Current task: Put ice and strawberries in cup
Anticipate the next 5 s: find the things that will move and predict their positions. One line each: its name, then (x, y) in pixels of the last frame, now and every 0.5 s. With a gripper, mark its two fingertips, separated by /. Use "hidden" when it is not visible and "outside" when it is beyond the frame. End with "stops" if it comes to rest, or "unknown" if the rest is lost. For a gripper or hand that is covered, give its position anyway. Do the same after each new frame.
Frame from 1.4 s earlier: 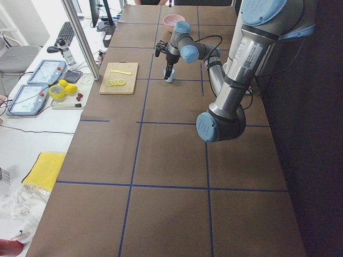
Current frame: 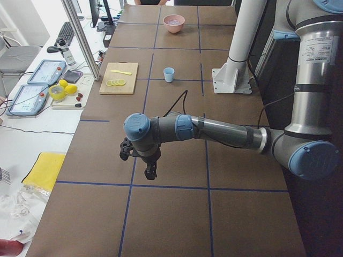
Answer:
black robot gripper: (151, 180)/(150, 178) (154, 183)/(153, 181) (156, 186)/(156, 184) (159, 188)/(159, 187) (161, 190)/(161, 188) (163, 192)/(163, 190) (166, 194)/(166, 192) (166, 193)/(166, 191) (166, 193)/(166, 190) (167, 191)/(167, 189) (168, 189)/(168, 187)

